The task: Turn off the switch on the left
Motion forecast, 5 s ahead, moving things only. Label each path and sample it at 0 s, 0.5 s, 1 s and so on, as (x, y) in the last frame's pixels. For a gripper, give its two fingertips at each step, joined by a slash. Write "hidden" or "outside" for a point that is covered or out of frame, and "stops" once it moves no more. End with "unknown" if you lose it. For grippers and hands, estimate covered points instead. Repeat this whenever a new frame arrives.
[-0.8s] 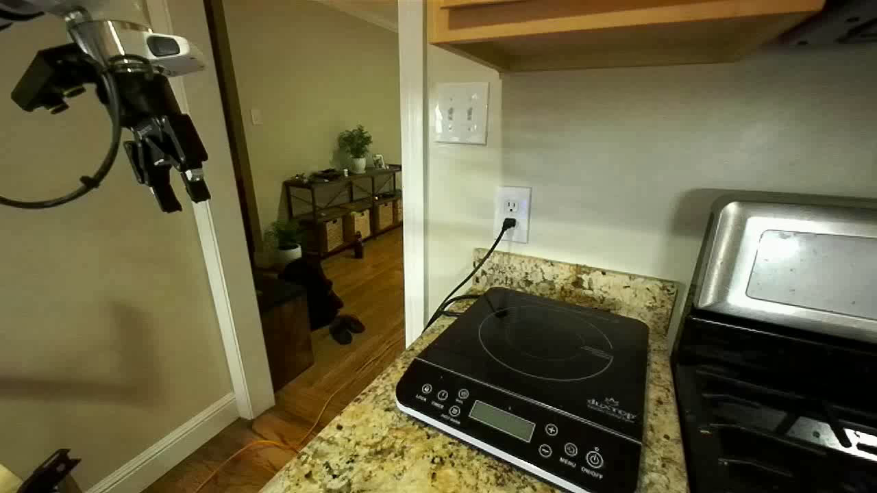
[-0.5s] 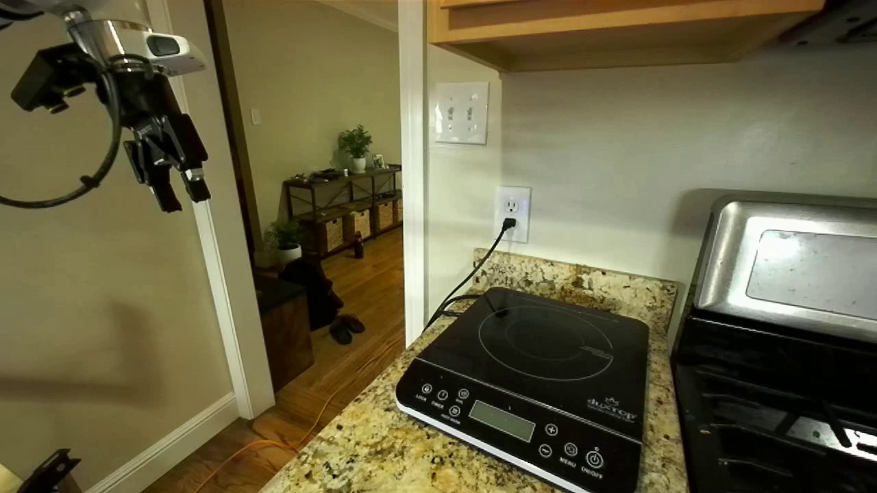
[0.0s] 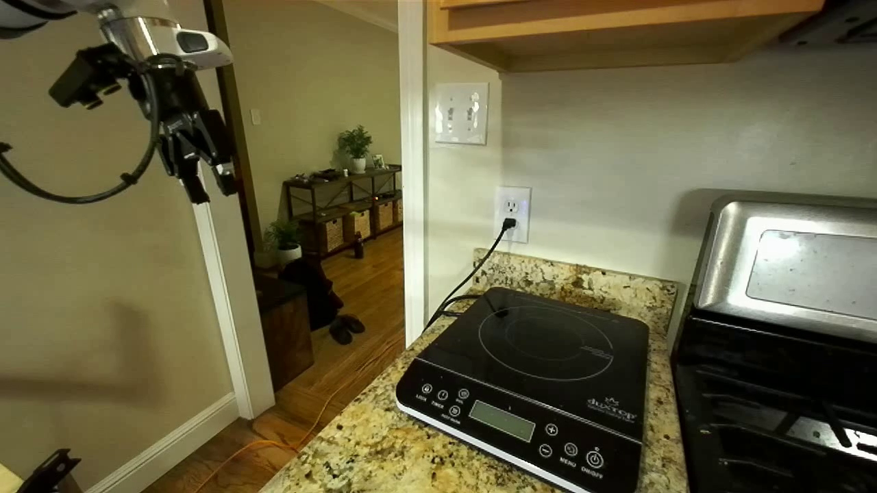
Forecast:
black robot gripper: (201, 201)/(230, 192) (289, 188)/(320, 179) (303, 187)/(335, 176) (316, 183)/(346, 171) (338, 173)/(360, 162) (356, 161)/(369, 153) (374, 150)/(378, 144) (385, 145)/(390, 132) (395, 143)/(403, 120) (406, 140)/(416, 112) (420, 137)/(430, 108)

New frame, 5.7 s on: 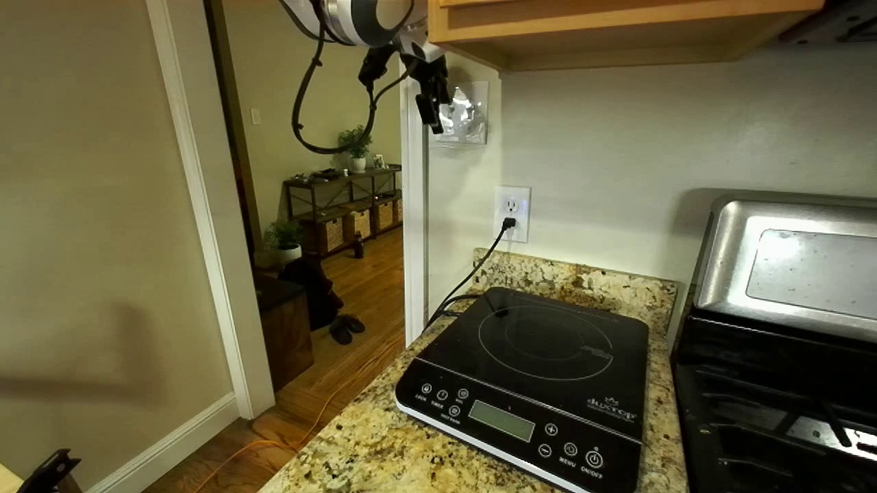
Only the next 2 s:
black robot gripper: (438, 133)/(448, 103) (441, 141)/(451, 111) (440, 148)/(450, 119) (410, 146)/(420, 127) (380, 145)/(391, 134)

